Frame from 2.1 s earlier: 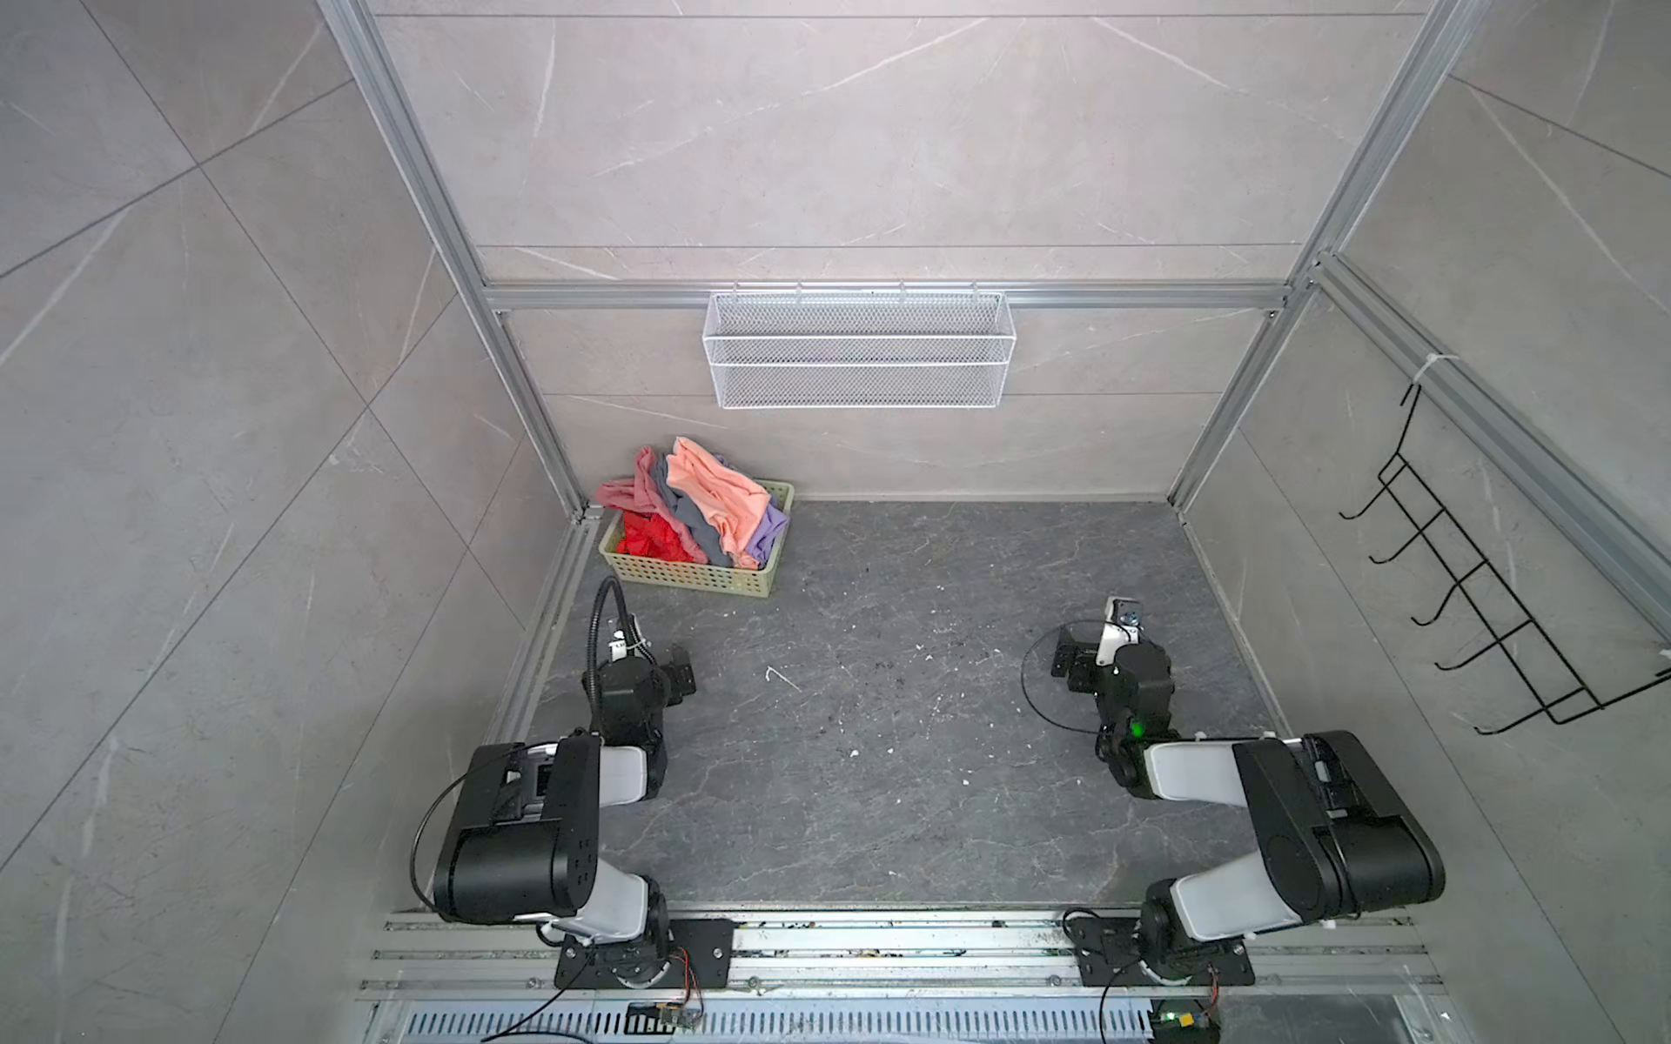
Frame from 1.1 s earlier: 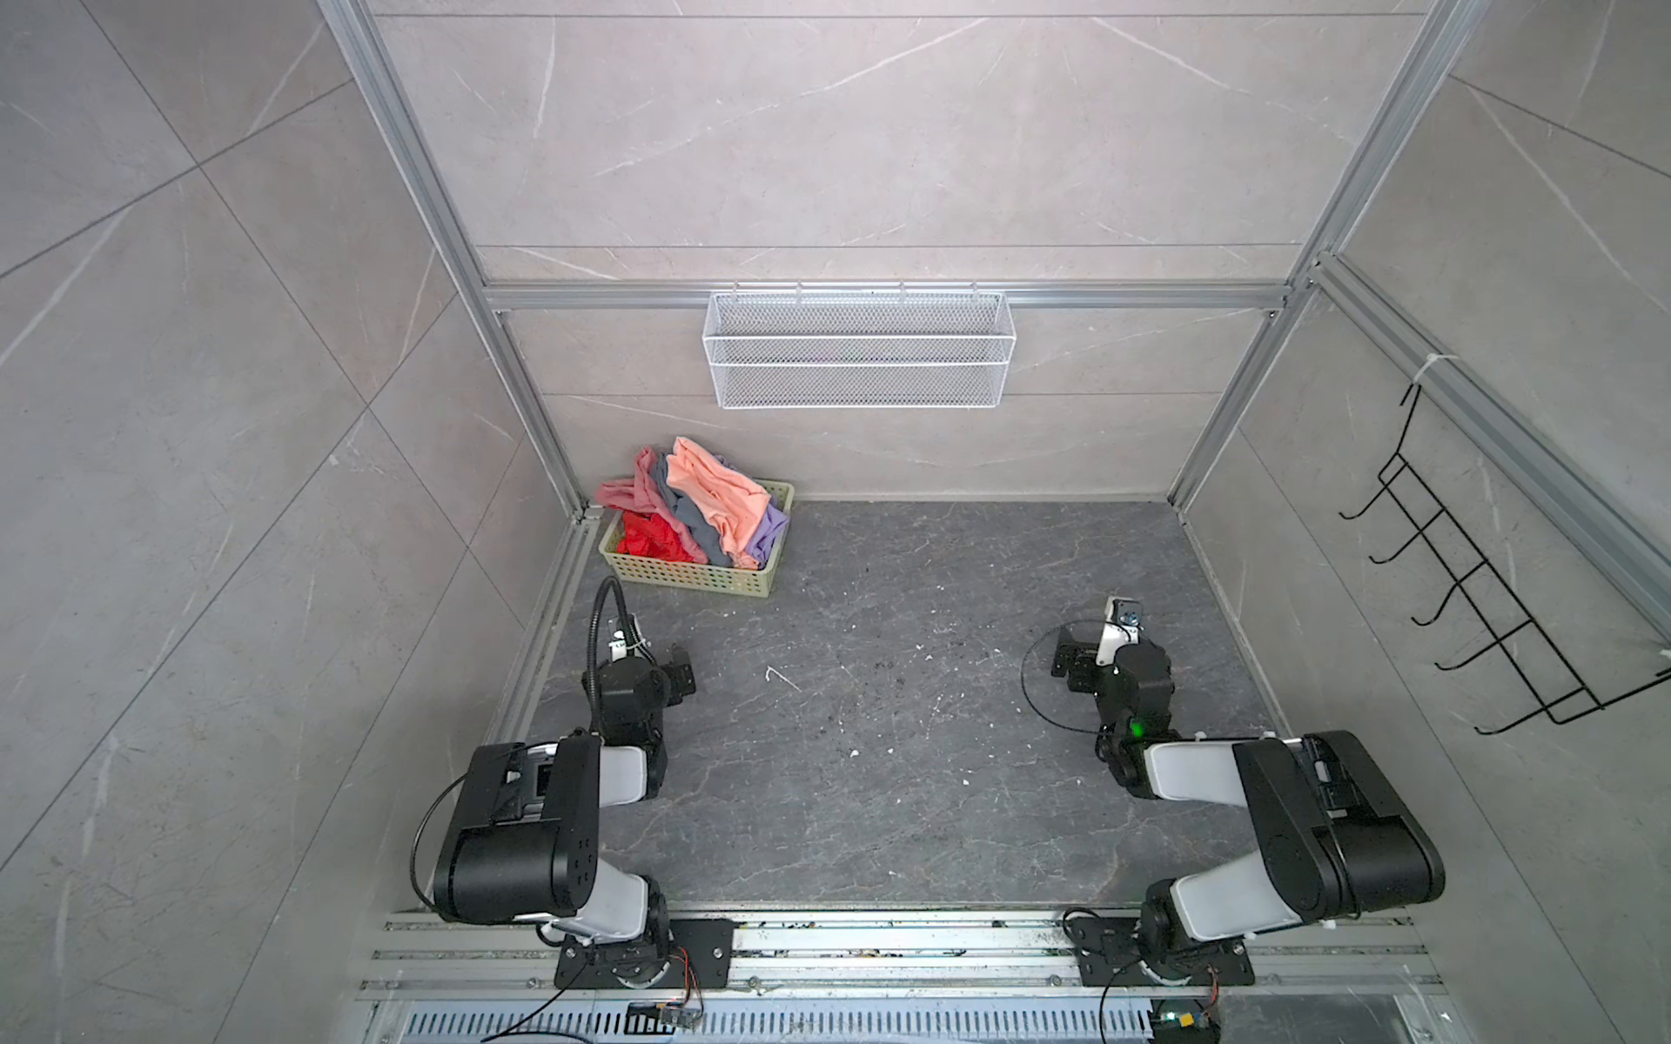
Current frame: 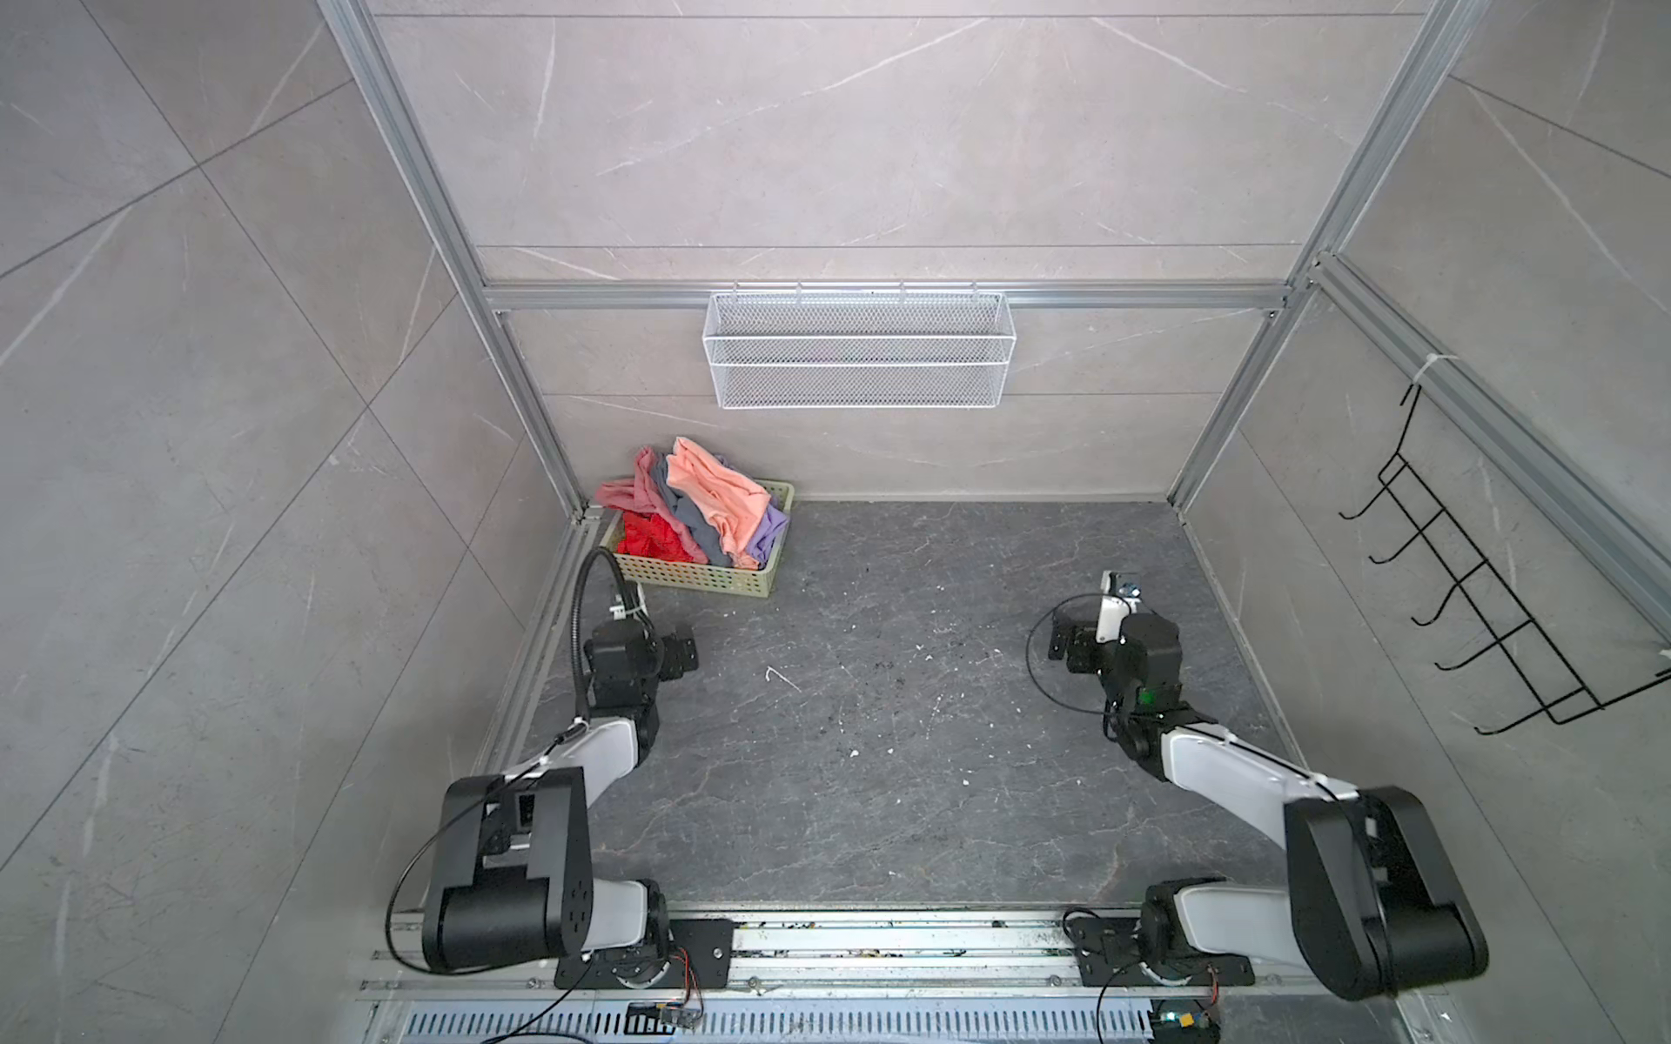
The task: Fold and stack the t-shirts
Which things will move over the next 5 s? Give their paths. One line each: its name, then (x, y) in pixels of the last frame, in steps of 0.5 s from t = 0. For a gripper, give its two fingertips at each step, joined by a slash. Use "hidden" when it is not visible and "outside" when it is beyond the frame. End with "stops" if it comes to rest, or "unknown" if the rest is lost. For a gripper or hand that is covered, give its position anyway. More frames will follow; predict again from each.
peach printed t-shirt: (718, 496) (718, 496) (718, 496) (718, 496) (718, 496) (718, 497) (718, 499) (713, 512) (823, 576) (955, 684) (995, 707)
purple t-shirt: (760, 532) (760, 532) (760, 532) (760, 532) (760, 532) (760, 532) (760, 532) (786, 538) (821, 568) (856, 587) (875, 594)
robot's left gripper: (616, 636)/(678, 624) (703, 579)/(754, 552) (755, 593)/(804, 567) (753, 512)/(798, 505) (737, 502)/(775, 500) (742, 490)/(761, 487) (749, 493)/(750, 493) (708, 411)/(709, 411) (803, 364)/(803, 365) (923, 450)/(951, 444) (849, 574)/(888, 564)
robot's right gripper: (1056, 611)/(1119, 614) (954, 552)/(1004, 573) (884, 564)/(941, 583) (913, 519)/(970, 541) (912, 522)/(968, 539) (915, 526)/(969, 542) (919, 524)/(974, 540) (931, 502)/(985, 517) (968, 483)/(1020, 502) (1047, 494)/(1106, 514) (1020, 546)/(1076, 562)

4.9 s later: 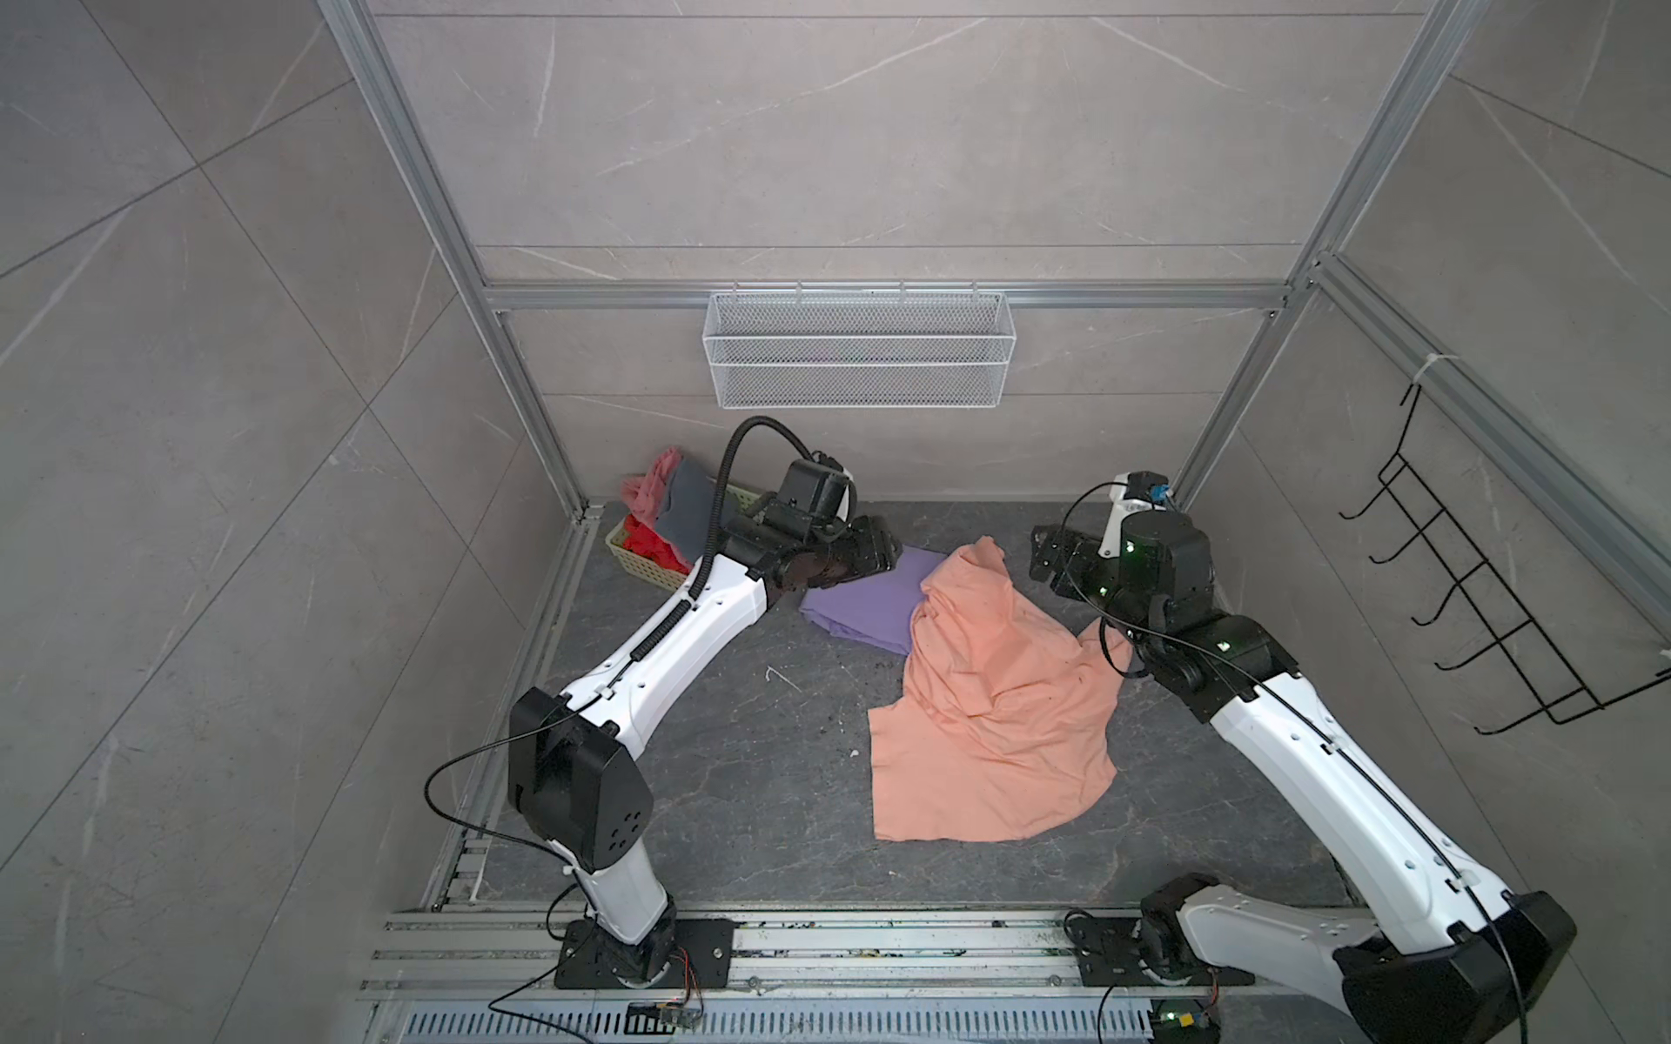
purple t-shirt: (875, 595) (875, 590) (849, 564) (821, 537) (747, 449) (749, 481) (751, 513) (756, 529) (765, 522) (757, 512) (732, 499)
robot's left gripper: (861, 557)/(898, 546) (804, 603)/(842, 593) (820, 602)/(848, 591) (843, 568)/(846, 567) (729, 428)/(732, 428) (734, 506)/(736, 506) (752, 540)/(754, 540) (757, 502)/(798, 495) (821, 623)/(863, 616) (802, 577)/(839, 560) (764, 532)/(796, 512)
robot's right gripper: (1035, 532)/(1095, 548) (967, 600)/(1011, 620) (960, 621)/(1002, 645) (966, 620)/(1008, 644) (964, 600)/(1007, 622) (961, 608)/(1004, 628) (963, 608)/(1006, 628) (953, 586)/(995, 603) (924, 592)/(963, 603) (927, 601)/(966, 612) (924, 584)/(962, 594)

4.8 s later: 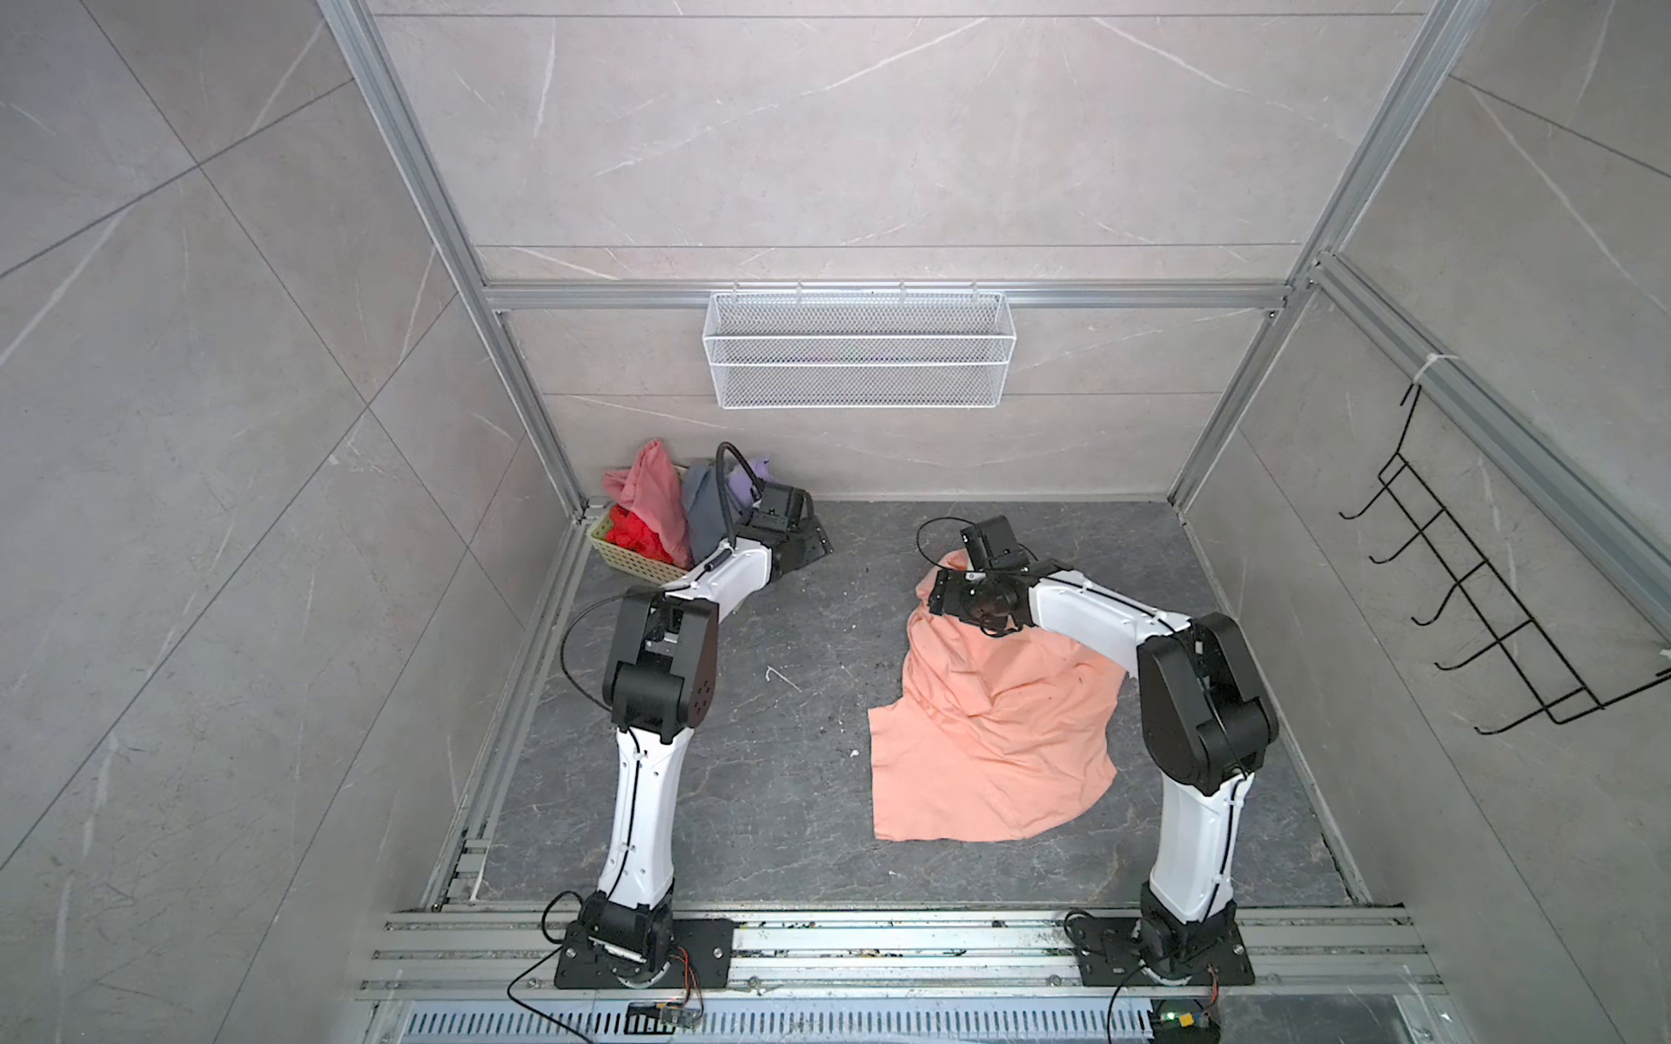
peach printed t-shirt: (995, 707) (995, 715) (995, 717) (995, 718) (958, 626) (922, 535) (894, 518) (903, 619) stops
purple t-shirt: (744, 504) (713, 491) stops
green plastic basket: (684, 535) (653, 527) stops
gray t-shirt: (705, 509) (674, 496) stops
dusty pink t-shirt: (650, 491) (608, 485) stops
red t-shirt: (637, 535) (603, 527) stops
robot's left gripper: (784, 554)/(819, 536) (771, 529)/(803, 511) (866, 626)/(907, 624) (878, 720)/(921, 727) (902, 747)/(907, 748) (812, 582)/(814, 582) (711, 587)/(744, 583) (706, 651)/(759, 639) (712, 671)/(755, 654) (717, 677)/(747, 660) (736, 662)/(742, 658)
robot's right gripper: (930, 599)/(969, 610) (926, 583)/(962, 592) (919, 602)/(957, 612) (917, 611)/(956, 620) (930, 618)/(935, 620) (905, 494)/(908, 495) (977, 507)/(1016, 524) (1004, 601)/(1047, 626) (964, 572)/(1004, 597) (935, 565)/(971, 585) (933, 583)/(958, 593)

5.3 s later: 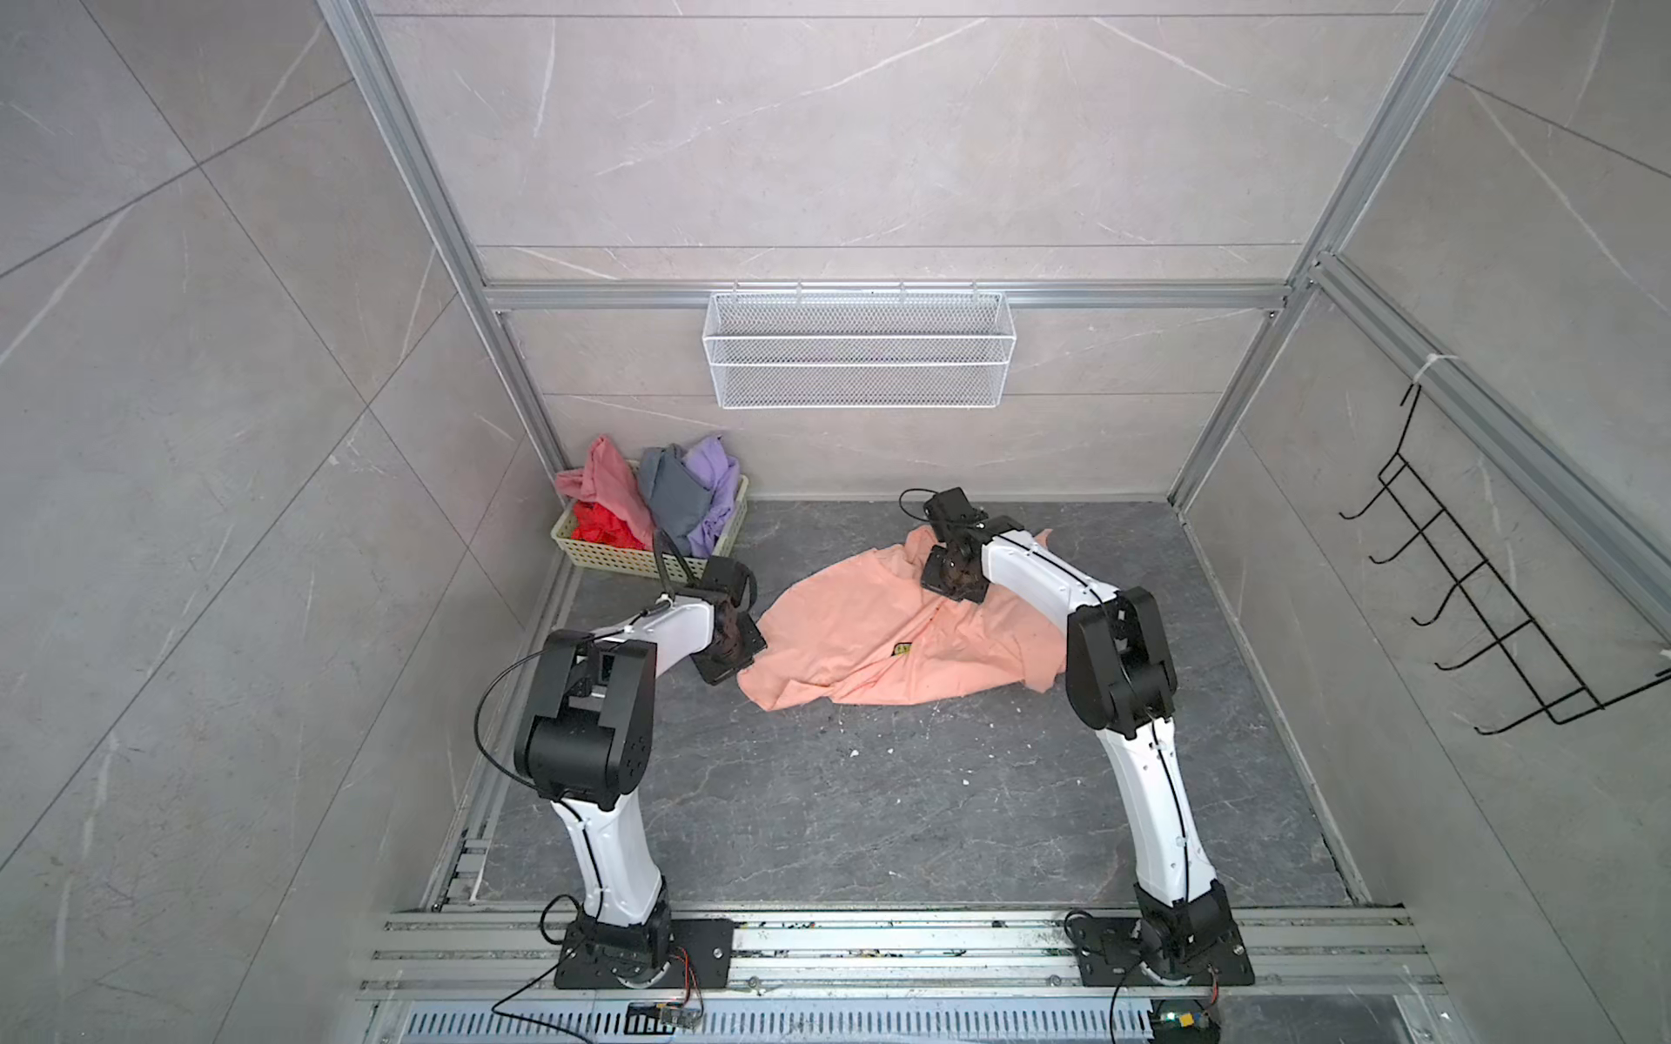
peach printed t-shirt: (906, 624) (927, 551) (854, 629) (852, 633) (850, 637) (862, 633) (921, 589) (893, 504) (910, 612) (914, 634) (914, 634)
robot's left gripper: (741, 660)/(742, 659) (716, 575)/(716, 575) (704, 571)/(705, 570) (711, 604)/(711, 603) (709, 600)/(710, 599) (701, 606)/(702, 606) (715, 514)/(715, 513) (673, 478)/(674, 478) (761, 701)/(761, 701) (776, 682)/(776, 681) (773, 671)/(773, 670)
robot's right gripper: (947, 586)/(948, 587) (1003, 481)/(1009, 484) (996, 519)/(1024, 528) (927, 560)/(958, 569) (908, 606)/(938, 610) (978, 591)/(979, 591) (1018, 439)/(1019, 439) (1106, 448)/(1107, 449) (1090, 645)/(1132, 674) (1058, 628)/(1094, 656) (1064, 630)/(1088, 656)

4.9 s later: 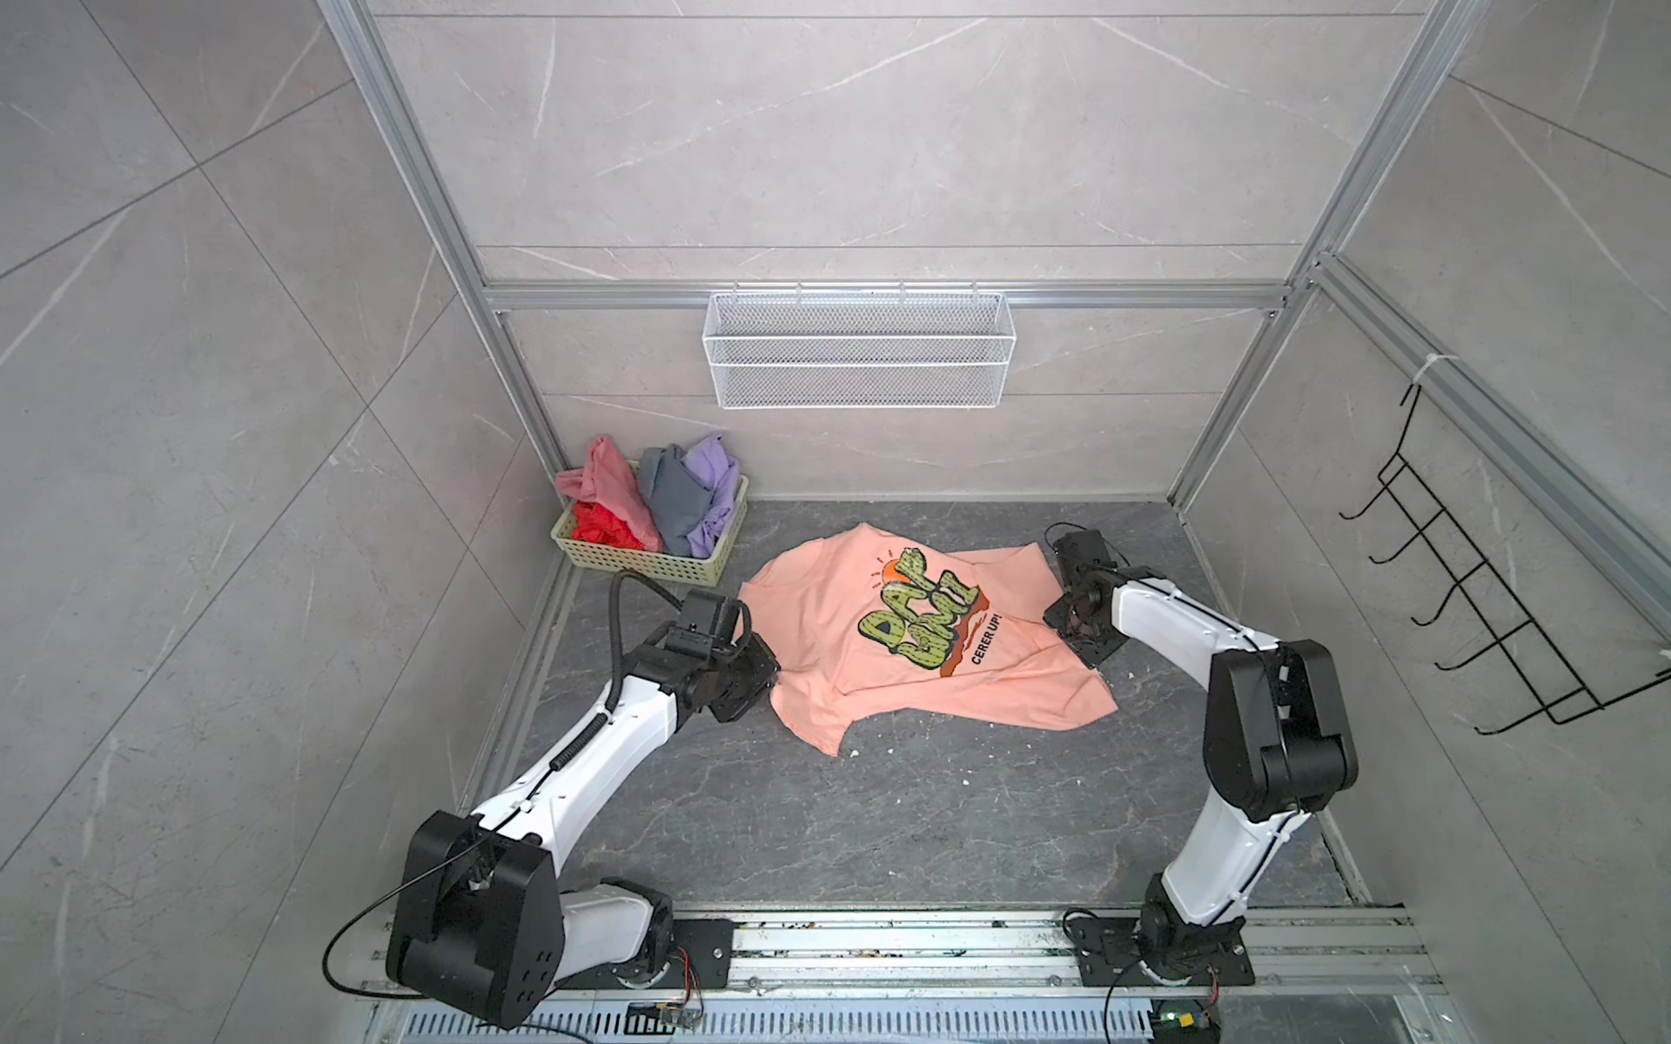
peach printed t-shirt: (914, 634) (914, 634) (914, 634) (918, 624) (925, 588) (922, 590) (918, 596) (928, 597) (928, 623) stops
robot's left gripper: (773, 674)/(773, 674) (773, 655)/(774, 654) (772, 654)/(773, 653) (765, 651)/(765, 650) (677, 530)/(677, 530) (652, 377)/(652, 377) (707, 286)/(708, 286) (689, 502)/(690, 502) (717, 706)/(744, 670) (787, 611)/(825, 590) (795, 615)/(831, 594)
robot's right gripper: (1065, 626)/(1089, 652) (1065, 644)/(1085, 668) (1076, 653)/(1077, 653) (1102, 607)/(1103, 607) (1244, 506)/(1245, 507) (1249, 342)/(1250, 342) (1224, 288)/(1225, 289) (1259, 488)/(1260, 488) (1173, 634)/(1207, 655) (1074, 603)/(1095, 623) (1034, 594)/(1052, 614)

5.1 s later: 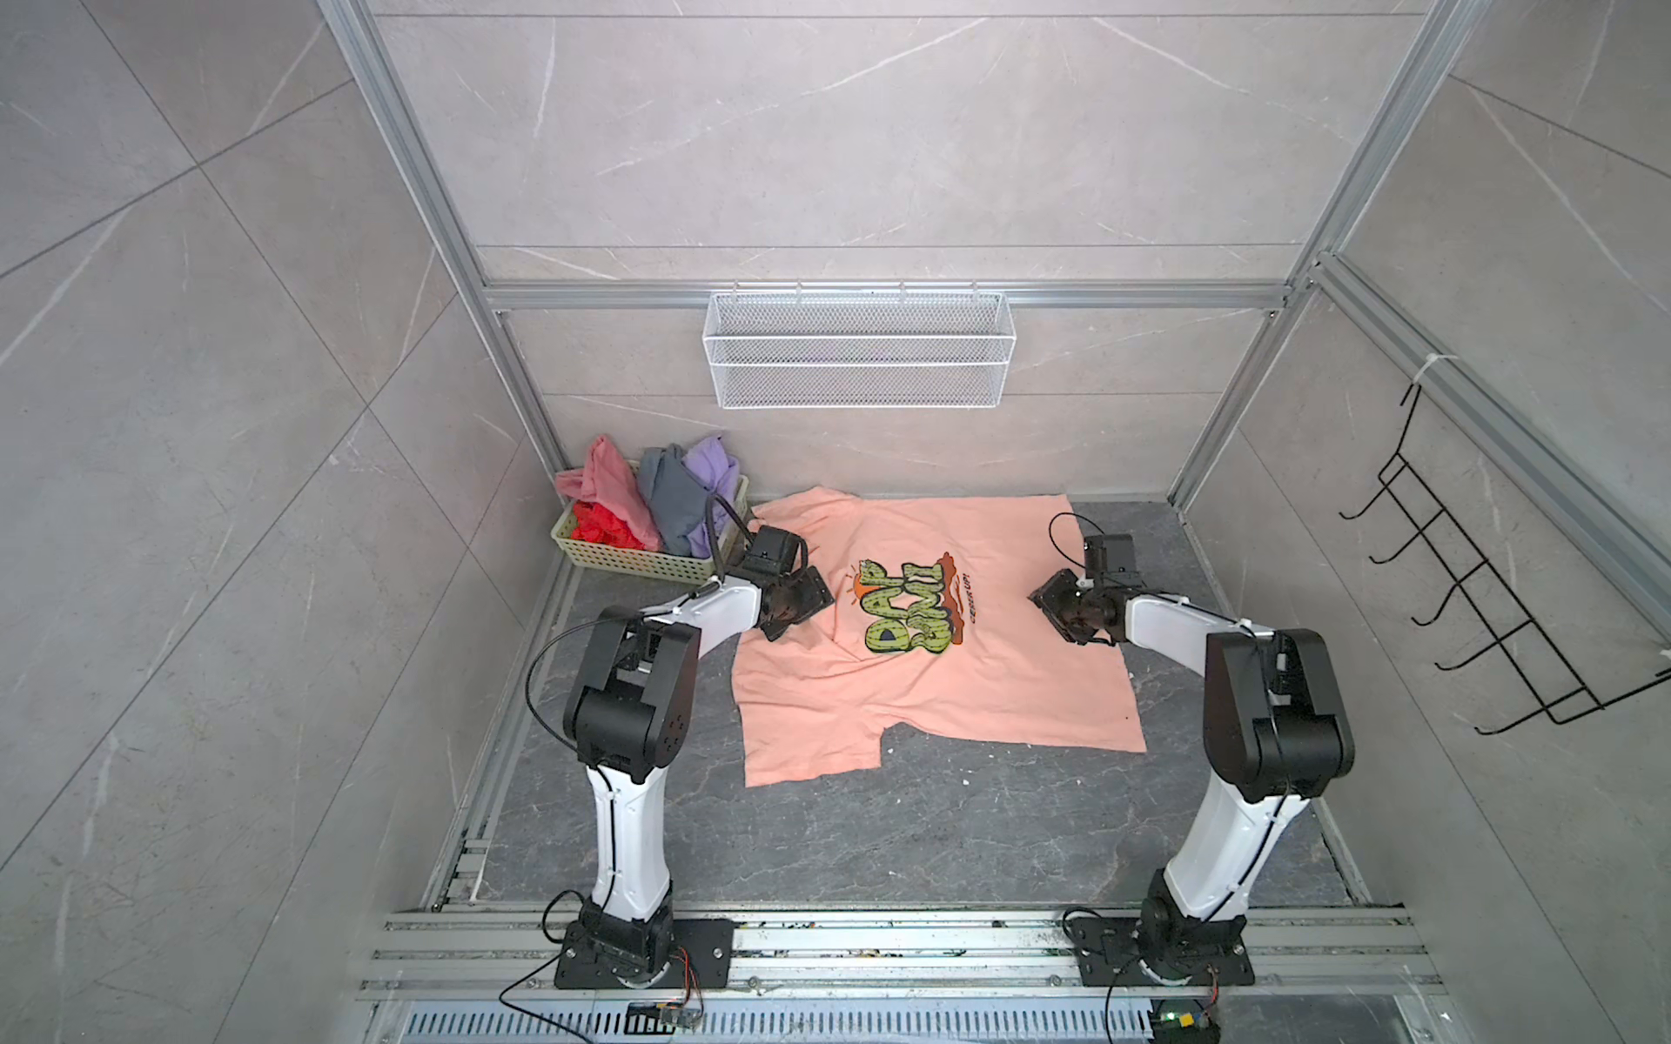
peach printed t-shirt: (930, 626) (927, 635) (922, 650) (922, 650) (927, 660) (941, 681) (950, 694) stops
robot's left gripper: (793, 616)/(828, 593) (761, 659)/(794, 630) (760, 655)/(796, 627) (779, 598)/(813, 574) (781, 594)/(811, 570) (822, 623)/(851, 606) (796, 510)/(826, 496) (793, 528)/(822, 515) (805, 540)/(818, 533) (813, 547)/(815, 546) (815, 528)/(818, 527)
robot's right gripper: (1032, 595)/(1049, 615) (1034, 610)/(1051, 630) (1036, 612)/(1054, 631) (1016, 538)/(1031, 556) (1008, 551)/(1024, 568) (1073, 598)/(1091, 617) (1080, 532)/(1099, 553) (1088, 535)/(1111, 556) (1096, 527)/(1122, 547) (1107, 523)/(1134, 542) (1118, 541)/(1143, 558)

